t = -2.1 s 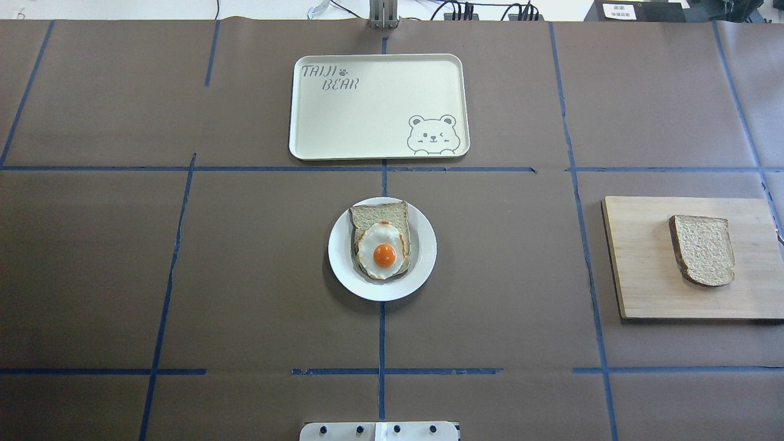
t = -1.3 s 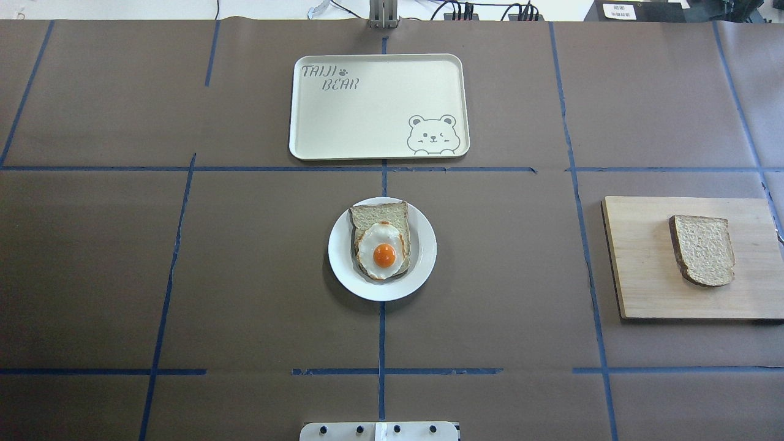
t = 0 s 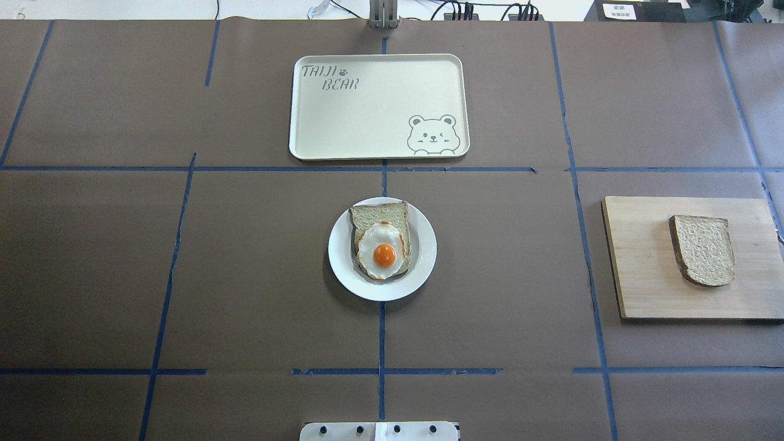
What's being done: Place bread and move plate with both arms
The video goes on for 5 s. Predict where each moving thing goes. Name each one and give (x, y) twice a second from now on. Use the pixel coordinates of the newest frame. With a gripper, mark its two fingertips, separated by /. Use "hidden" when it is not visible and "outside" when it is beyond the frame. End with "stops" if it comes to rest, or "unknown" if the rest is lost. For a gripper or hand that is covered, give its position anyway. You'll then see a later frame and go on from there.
plain bread slice: (703, 250) (703, 250) (703, 250) (703, 250) (703, 250) (703, 250) (705, 250) (702, 250) (690, 247) (659, 219) (607, 182)
robot's right gripper: outside outside (744, 217)/outside (717, 241)/(761, 248) (709, 243)/(752, 250) (703, 240)/(744, 246) (709, 244)/(732, 247) (718, 246)/(722, 247) (711, 245)/(714, 245) (693, 209)/(694, 209) (645, 156)/(645, 156)

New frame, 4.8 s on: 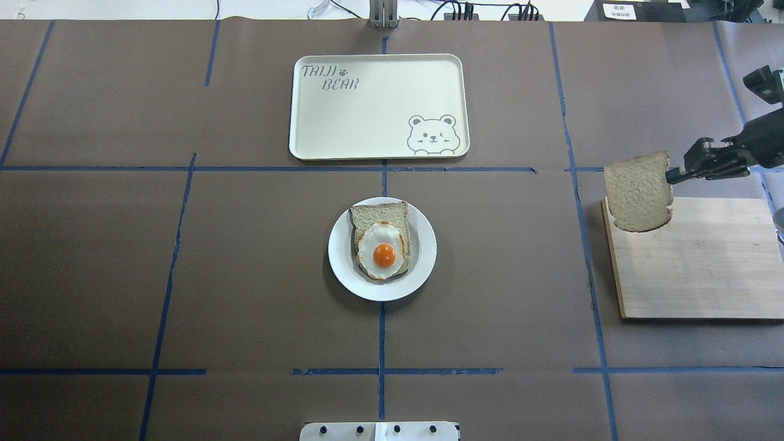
plain bread slice: (638, 191) (560, 168) (482, 144) (388, 175) (361, 216) (377, 235) (384, 238) stops
robot's left gripper: outside outside outside outside outside outside outside outside outside outside/(20, 144) (83, 154)/(117, 138)
robot's right gripper: (666, 178)/(666, 178) (612, 132)/(613, 133) (514, 119)/(515, 119) (406, 162)/(407, 163) (380, 209)/(381, 209) (400, 228)/(400, 228) (409, 230)/(410, 231) (406, 211)/(427, 217) (462, 141)/(498, 153) (535, 110)/(576, 109) (640, 102)/(687, 90)

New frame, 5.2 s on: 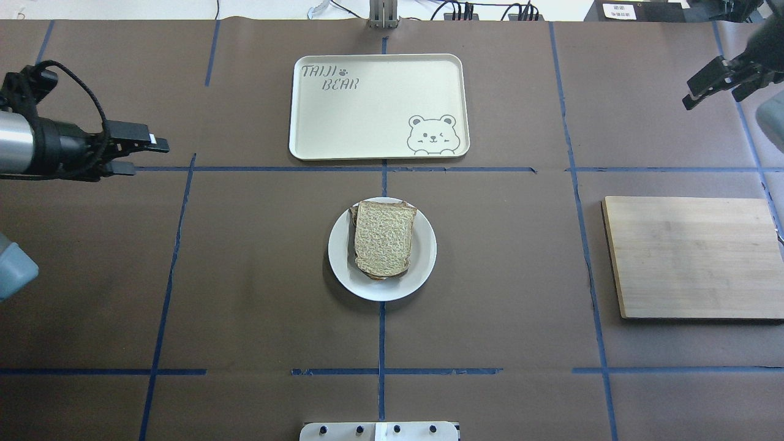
plain bread slice: (385, 239) (385, 239) (385, 239) (385, 239) (385, 239) (385, 239) (385, 239) (385, 238) (389, 234) (396, 214) (399, 167)
white round plate: (382, 249) (382, 249) (382, 249) (382, 249) (382, 249) (382, 249) (382, 249) (384, 248) (386, 246) (392, 230) (399, 186)
bread slice with fried egg: (380, 241) (380, 241) (380, 241) (380, 241) (380, 241) (380, 241) (380, 241) (380, 241) (384, 238) (389, 220) (393, 175)
robot's left gripper: (135, 167)/(165, 146) (228, 192)/(252, 161) (275, 235)/(299, 208) (305, 250)/(322, 233) (327, 251)/(339, 241) (332, 260)/(344, 250) (337, 265)/(348, 256) (344, 264)/(353, 256) (350, 259)/(353, 257) (358, 246)/(360, 245) (364, 200)/(365, 199)
robot's right gripper: (686, 106)/(732, 98) (741, 112)/outside (775, 115)/outside (782, 123)/outside outside stops

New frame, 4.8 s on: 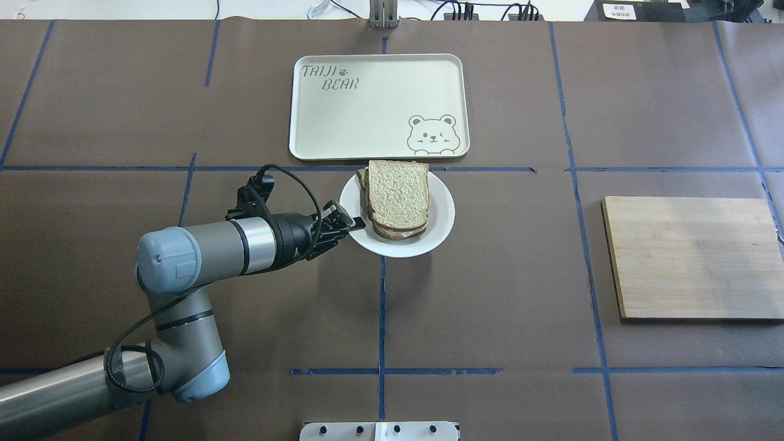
plain bread slice: (398, 195) (397, 129) (380, 86) (369, 87) stops
white round plate: (397, 213) (398, 147) (382, 102) (372, 102) stops
bread slice with fried egg: (392, 202) (392, 138) (373, 94) (365, 94) stops
robot's left gripper: (362, 224)/(363, 222) (370, 163)/(371, 161) (359, 123)/(360, 121) (350, 121)/(351, 118) (339, 135)/(350, 108) (297, 138)/(317, 102) (182, 134)/(215, 108) (32, 125)/(75, 116) outside outside outside

